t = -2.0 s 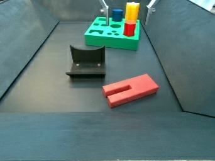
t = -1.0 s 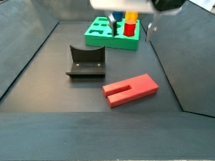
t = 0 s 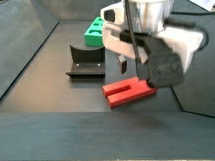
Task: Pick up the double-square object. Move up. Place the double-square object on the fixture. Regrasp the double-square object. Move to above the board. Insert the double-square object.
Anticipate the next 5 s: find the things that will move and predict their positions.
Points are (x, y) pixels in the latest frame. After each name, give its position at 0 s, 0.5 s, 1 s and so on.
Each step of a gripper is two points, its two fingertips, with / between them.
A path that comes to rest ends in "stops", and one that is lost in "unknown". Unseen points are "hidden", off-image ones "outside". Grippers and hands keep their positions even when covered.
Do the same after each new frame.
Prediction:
red double-square object: (131, 90) (131, 90) (131, 90) (131, 90) (133, 91) (133, 91) (131, 86) (133, 76) (135, 65) (137, 55) (130, 39)
gripper: (124, 73)/(150, 85) (121, 72)/(143, 88) (121, 78)/(140, 94) (123, 84)/(140, 101) (129, 90)/(138, 98) (129, 90)/(137, 97) (126, 86)/(134, 93) (128, 77)/(137, 85) (129, 67)/(138, 75) (131, 54)/(141, 63) (134, 38)/(146, 46)

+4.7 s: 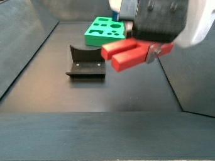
red double-square object: (138, 51) (125, 31) (113, 11) (102, 1) (91, 4) (85, 13) (86, 13) (87, 19) (88, 38) (87, 49) (87, 50)
gripper: (132, 49)/(143, 57) (131, 33)/(143, 40) (107, 13)/(120, 17) (95, 4)/(108, 5) (85, 7)/(98, 8) (79, 16)/(92, 17) (80, 15)/(93, 15) (80, 17)/(93, 17) (82, 38)/(93, 37) (82, 52)/(92, 52) (77, 52)/(97, 52)

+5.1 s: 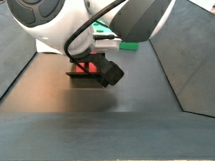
gripper: (75, 52)/(98, 51) (72, 38)/(97, 37) (68, 19)/(96, 18) outside outside outside outside outside outside (71, 4)/(99, 2) (73, 25)/(99, 24)

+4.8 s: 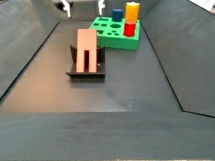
red double-square object: (87, 50) (84, 44) (81, 38) (73, 24) (65, 7) (76, 1) (98, 0) hidden hidden hidden (105, 0)
gripper: (73, 18)/(99, 16) (74, 36)/(99, 35) (78, 34)/(89, 33) (67, 14)/(79, 13) outside outside outside outside outside outside outside

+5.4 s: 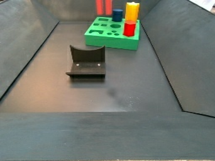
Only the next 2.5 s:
red double-square object: (104, 1) (99, 5) (100, 7) (100, 9) (99, 9) (101, 12)
gripper: outside outside outside outside outside (96, 7)/(104, 7)

